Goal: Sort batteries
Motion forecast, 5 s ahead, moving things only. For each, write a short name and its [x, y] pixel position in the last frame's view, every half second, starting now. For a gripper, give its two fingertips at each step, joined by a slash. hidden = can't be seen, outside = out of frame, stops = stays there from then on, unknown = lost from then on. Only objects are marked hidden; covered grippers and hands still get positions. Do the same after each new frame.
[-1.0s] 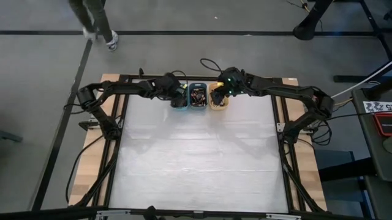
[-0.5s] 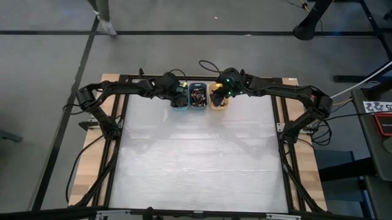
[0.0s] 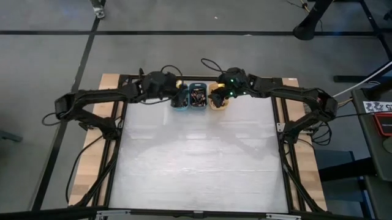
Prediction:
robot's left gripper: [187, 87]/[190, 90] [188, 106]/[189, 111] [177, 107]/[178, 110] [161, 111]/[161, 112] [153, 115]/[153, 115] [151, 116]/[151, 116] [152, 116]/[152, 116] [151, 116]/[151, 116] [152, 120]/[152, 120] [149, 112]/[149, 112] [156, 119]/[156, 119]
robot's right gripper: [208, 97]/[211, 94] [213, 103]/[216, 98] [224, 107]/[226, 101] [232, 118]/[232, 112] [238, 120]/[238, 115] [243, 124]/[242, 119] [245, 128]/[244, 123] [247, 129]/[246, 124] [244, 128]/[244, 123] stops

